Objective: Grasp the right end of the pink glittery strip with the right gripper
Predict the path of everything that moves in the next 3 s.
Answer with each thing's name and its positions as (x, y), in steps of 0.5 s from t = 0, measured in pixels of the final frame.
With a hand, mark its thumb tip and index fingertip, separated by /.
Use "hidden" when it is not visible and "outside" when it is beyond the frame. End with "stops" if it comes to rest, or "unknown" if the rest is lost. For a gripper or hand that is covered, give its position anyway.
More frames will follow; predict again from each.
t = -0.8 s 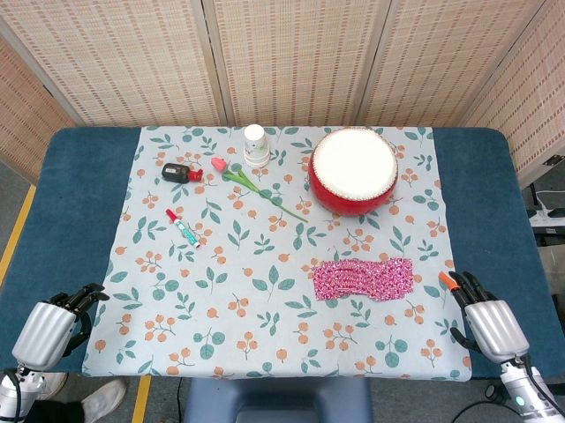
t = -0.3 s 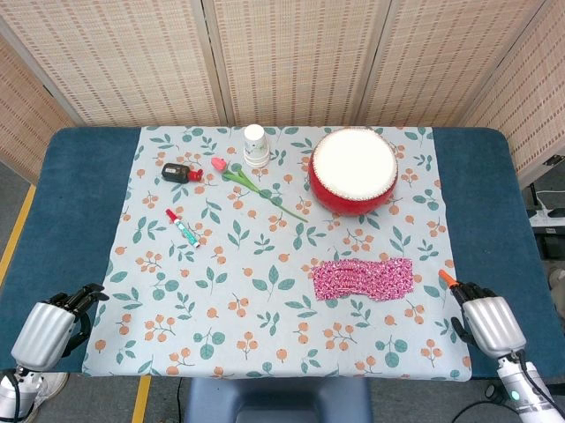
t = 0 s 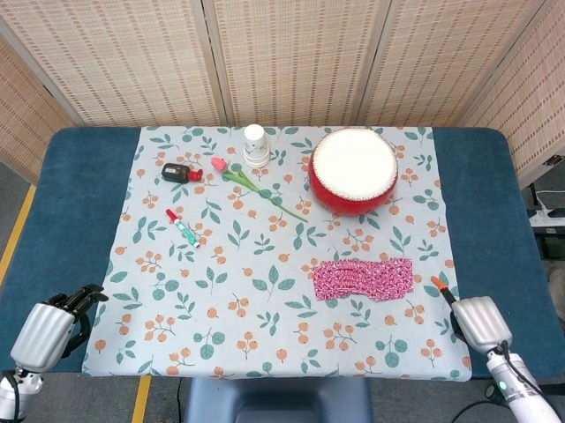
pink patterned playing card: (401, 276) (401, 276) (404, 275) (422, 279) (441, 287) stops
pink patterned playing card: (395, 278) (395, 278) (395, 278) (395, 278) (395, 278) (395, 278) (413, 264)
right robot hand: (453, 315)/(433, 278) (435, 309)/(415, 276) (427, 305)/(408, 275) (442, 307)/(426, 279) (448, 311)/(433, 286) (416, 308)/(399, 281) (430, 298)/(415, 271)

